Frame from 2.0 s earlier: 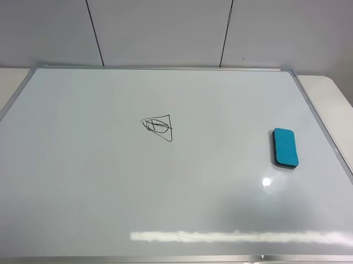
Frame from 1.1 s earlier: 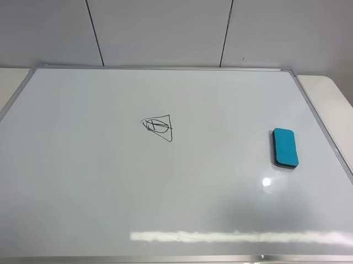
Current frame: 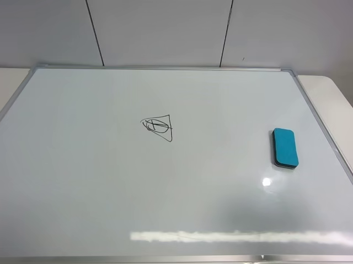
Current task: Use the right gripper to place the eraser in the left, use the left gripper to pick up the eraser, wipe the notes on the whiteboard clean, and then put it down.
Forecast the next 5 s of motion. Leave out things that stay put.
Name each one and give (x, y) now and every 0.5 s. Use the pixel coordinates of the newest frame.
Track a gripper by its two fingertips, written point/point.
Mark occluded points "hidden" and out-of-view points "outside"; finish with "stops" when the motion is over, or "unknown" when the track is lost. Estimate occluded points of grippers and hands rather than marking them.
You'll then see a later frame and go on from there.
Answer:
blue whiteboard eraser: (285, 148) (285, 148) (285, 148) (285, 148) (285, 148) (285, 148) (285, 148) (285, 148) (285, 148) (254, 148) (171, 160)
right gripper: outside outside outside (344, 130)/(352, 125) (315, 128)/(350, 123) (284, 147)/(312, 140) (279, 150)/(301, 144) (280, 149)/(298, 144) (280, 149)/(296, 145) (247, 150)/(266, 147) (162, 163)/(182, 159)

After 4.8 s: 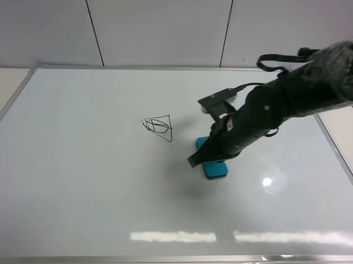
blue whiteboard eraser: (212, 158) (111, 164) (100, 164) stops
right gripper: (203, 161)/(222, 157) (101, 166)/(122, 162) (91, 167)/(111, 162) (68, 159)/(112, 144) (57, 150)/(116, 129) (98, 125)/(145, 103) (193, 38)/(241, 22) (276, 60)/(322, 54) outside outside outside

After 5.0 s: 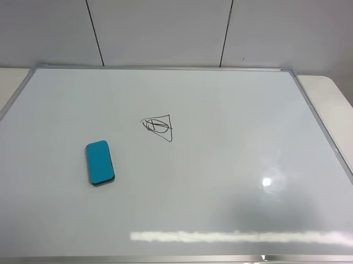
left gripper: outside outside outside outside outside outside outside outside (0, 157)/(44, 152) (11, 139)/(71, 134) (50, 147)/(103, 141)

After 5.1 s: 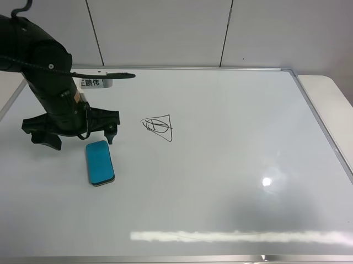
blue whiteboard eraser: (100, 163) (100, 163) (100, 163) (100, 163) (100, 163) (100, 163) (100, 163) (97, 164) (94, 160) (111, 149) (132, 137)
left gripper: (60, 150)/(110, 144) (64, 158)/(114, 152) (69, 161)/(118, 154) (71, 164)/(119, 156) (71, 166)/(119, 157) (71, 168)/(119, 158) (72, 168)/(119, 158) (82, 165)/(109, 159) (82, 159)/(106, 156) (100, 147)/(121, 147) (122, 133)/(141, 137)

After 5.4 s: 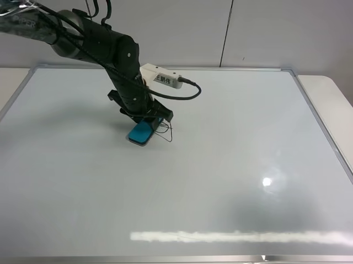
blue whiteboard eraser: (147, 129) (165, 134) (170, 133) (163, 127) (156, 121) (135, 116) (98, 114) (66, 123) (41, 143) (46, 152) (54, 156)
left gripper: (138, 123)/(154, 130) (157, 129)/(174, 136) (161, 128)/(178, 135) (155, 122)/(171, 128) (148, 116)/(164, 122) (126, 111)/(143, 118) (89, 108)/(109, 116) (56, 118)/(77, 124) (31, 138)/(53, 142) (35, 148)/(58, 151) (26, 149)/(66, 154)

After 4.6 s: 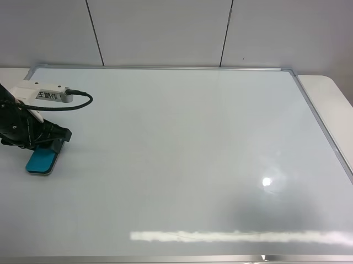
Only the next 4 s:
blue whiteboard eraser: (46, 154) (56, 156) stops
left gripper: (35, 150)/(58, 153) (24, 149)/(68, 154) (3, 88)/(28, 91) outside outside outside outside outside outside

